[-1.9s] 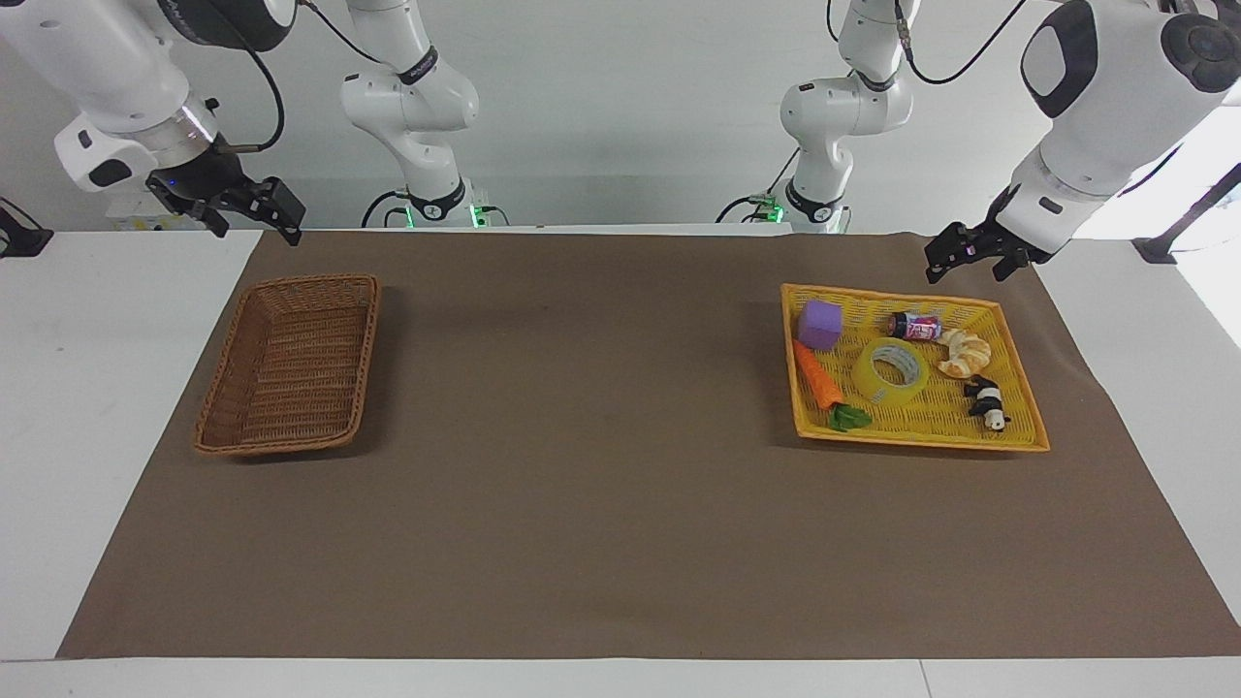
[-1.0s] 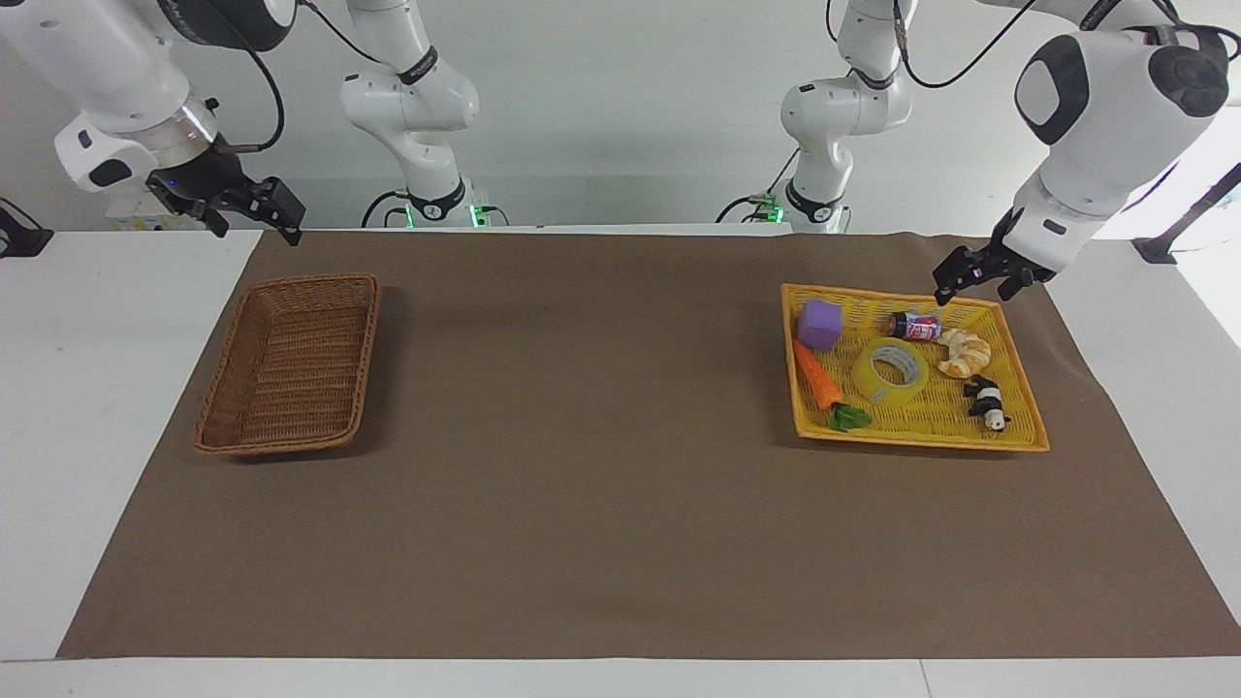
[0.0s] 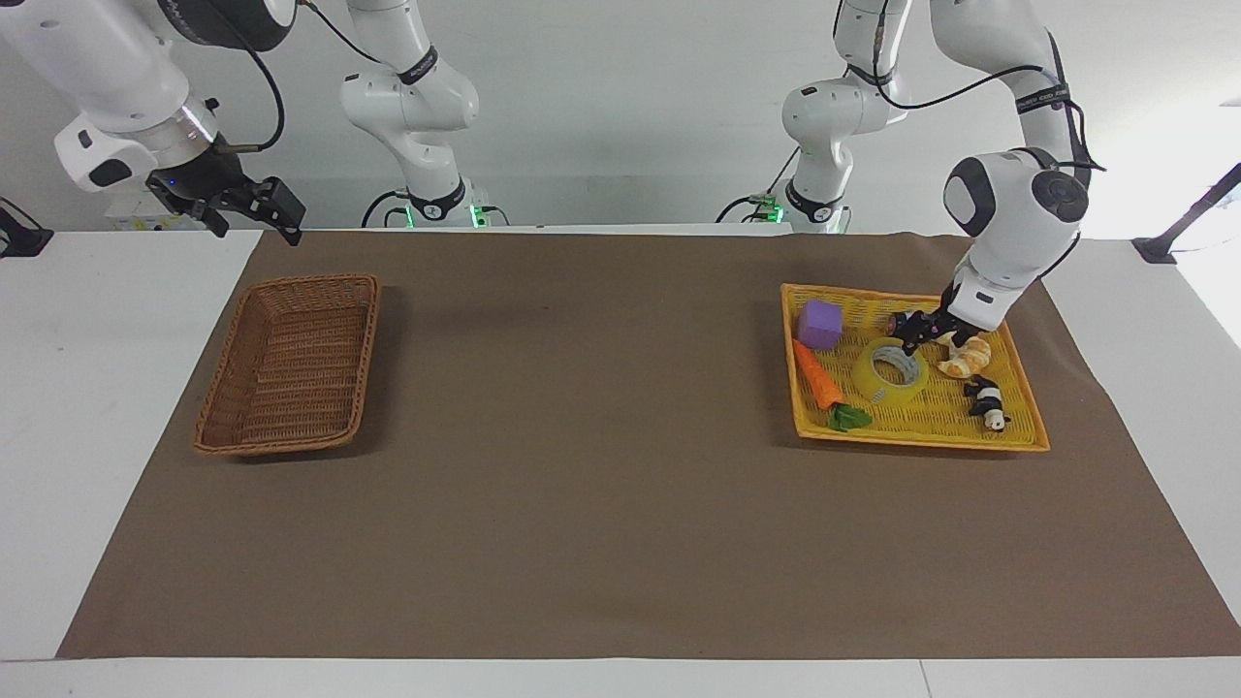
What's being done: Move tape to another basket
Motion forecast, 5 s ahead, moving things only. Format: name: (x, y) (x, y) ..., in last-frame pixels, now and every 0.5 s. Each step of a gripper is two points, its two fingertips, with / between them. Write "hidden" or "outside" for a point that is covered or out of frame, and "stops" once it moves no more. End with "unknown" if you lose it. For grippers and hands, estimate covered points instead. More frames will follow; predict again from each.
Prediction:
yellow tape roll: (890, 370) (890, 370) (890, 370) (893, 370) (907, 369) (813, 345) (734, 320) (721, 314) stops
robot's left gripper: (909, 353)/(955, 344) (907, 370)/(952, 362) (900, 372)/(932, 367) (904, 375)/(919, 373) (927, 373)/(937, 371) (815, 353)/(826, 351) (750, 325)/(761, 324) (734, 320)/(744, 318) stops
robot's right gripper: (226, 232)/(294, 240) (226, 232)/(294, 240) (226, 232)/(294, 240) (226, 232)/(294, 240) (226, 232)/(294, 240) (227, 234)/(296, 238) (303, 257)/(346, 236) (412, 277)/(437, 239) (585, 319)/(611, 288) (646, 321)/(677, 295) (662, 315)/(694, 291)

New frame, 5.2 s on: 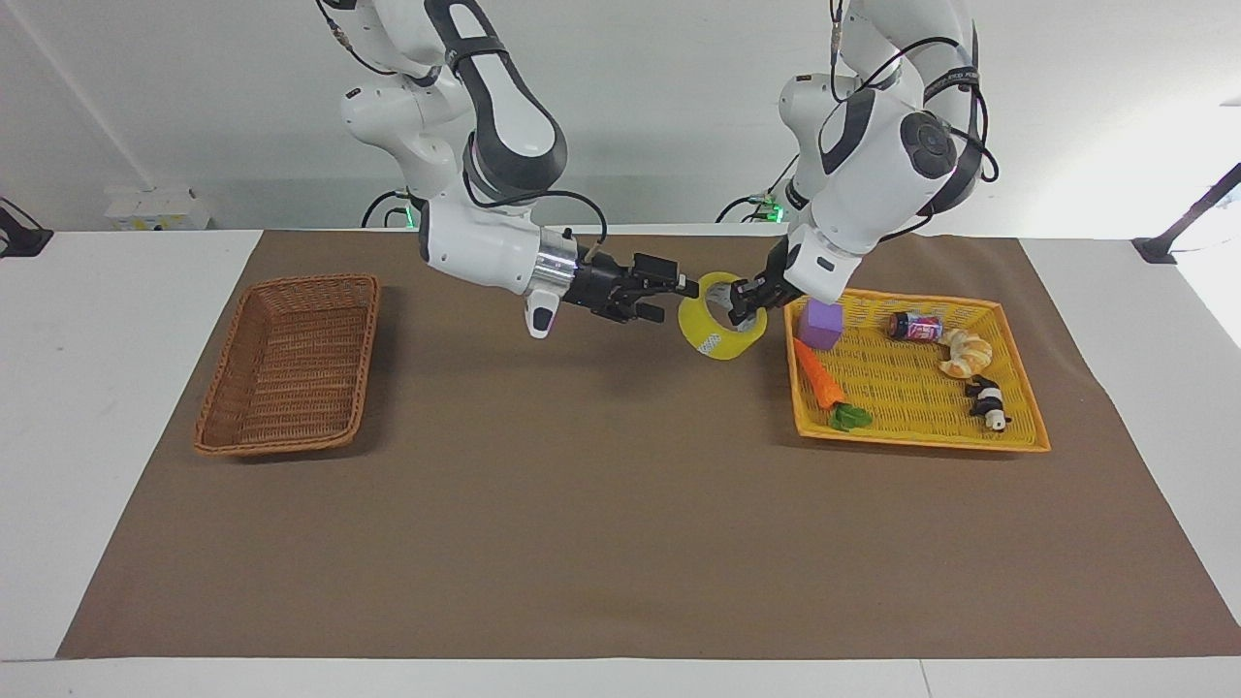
yellow tape roll: (721, 314) (721, 314) (721, 314) (721, 314) (722, 315) (723, 316) (722, 318) (700, 332) (593, 353) (413, 340) (304, 318)
robot's left gripper: (735, 321)/(745, 319) (735, 321)/(745, 319) (735, 321)/(745, 319) (735, 321)/(746, 319) (735, 321)/(746, 319) (736, 321)/(747, 319) (735, 321)/(749, 318) (774, 285)/(821, 274) (933, 288)/(985, 279) (982, 281)/(1037, 273) (981, 281)/(1036, 273)
robot's right gripper: (665, 315)/(697, 292) (674, 311)/(707, 288) (681, 313)/(714, 291) (680, 316)/(712, 296) (682, 316)/(712, 297) (693, 313)/(713, 299) (693, 313)/(713, 300) (680, 326)/(699, 314) (567, 352)/(583, 340) (382, 336)/(394, 322) (271, 307)/(283, 292)

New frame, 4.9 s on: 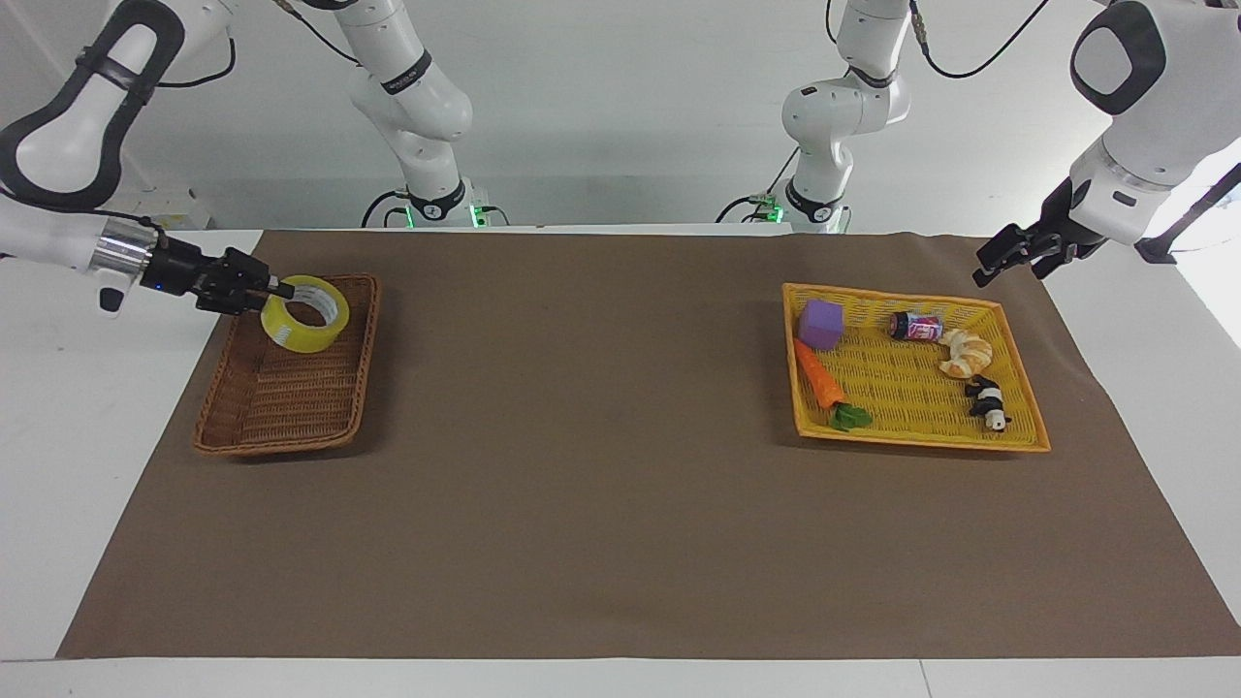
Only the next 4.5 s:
yellow tape roll: (304, 314) (305, 334) (312, 351) (310, 351) (300, 356) stops
robot's left gripper: (982, 281)/(1037, 273) (989, 286)/(1046, 278) (984, 282)/(1042, 273) (969, 285)/(1030, 280) (966, 280)/(1028, 278) (953, 269)/(1018, 269) stops
robot's right gripper: (280, 309)/(293, 294) (282, 331)/(295, 318) (291, 346)/(305, 333) (289, 347)/(304, 333) (269, 350)/(297, 328) (231, 343)/(273, 315) (219, 307)/(283, 288) (206, 248)/(277, 246) stops

